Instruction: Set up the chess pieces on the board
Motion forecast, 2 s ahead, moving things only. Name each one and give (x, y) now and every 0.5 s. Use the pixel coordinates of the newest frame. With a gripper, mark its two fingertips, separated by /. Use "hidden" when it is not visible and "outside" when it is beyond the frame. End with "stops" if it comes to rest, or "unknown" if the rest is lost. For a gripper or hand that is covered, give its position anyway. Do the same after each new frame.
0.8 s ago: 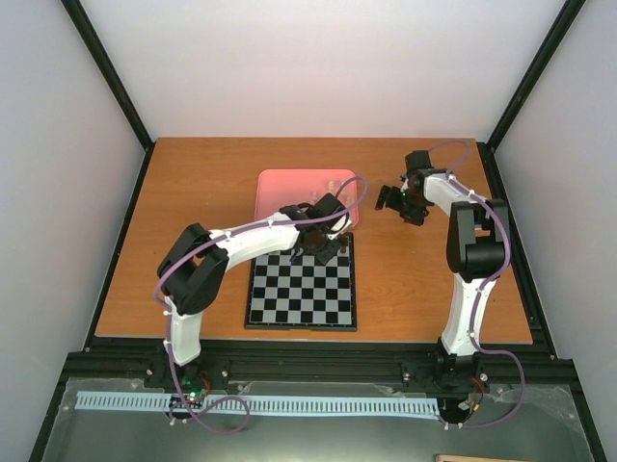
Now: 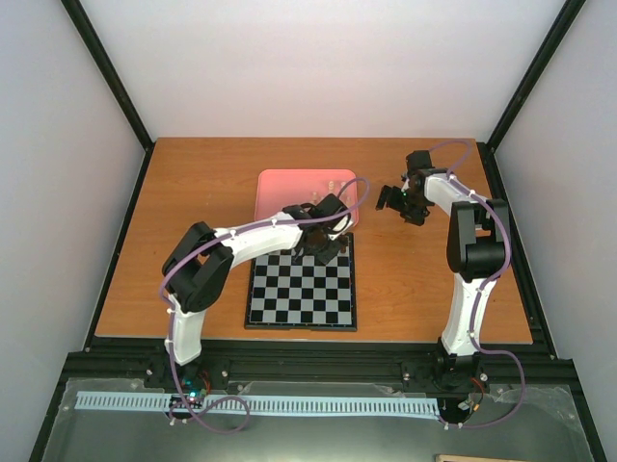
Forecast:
robot's left gripper: (328, 250)/(328, 250) (332, 247)/(332, 247) (330, 246)/(335, 250) (327, 237)/(338, 246) (328, 191)/(357, 212)

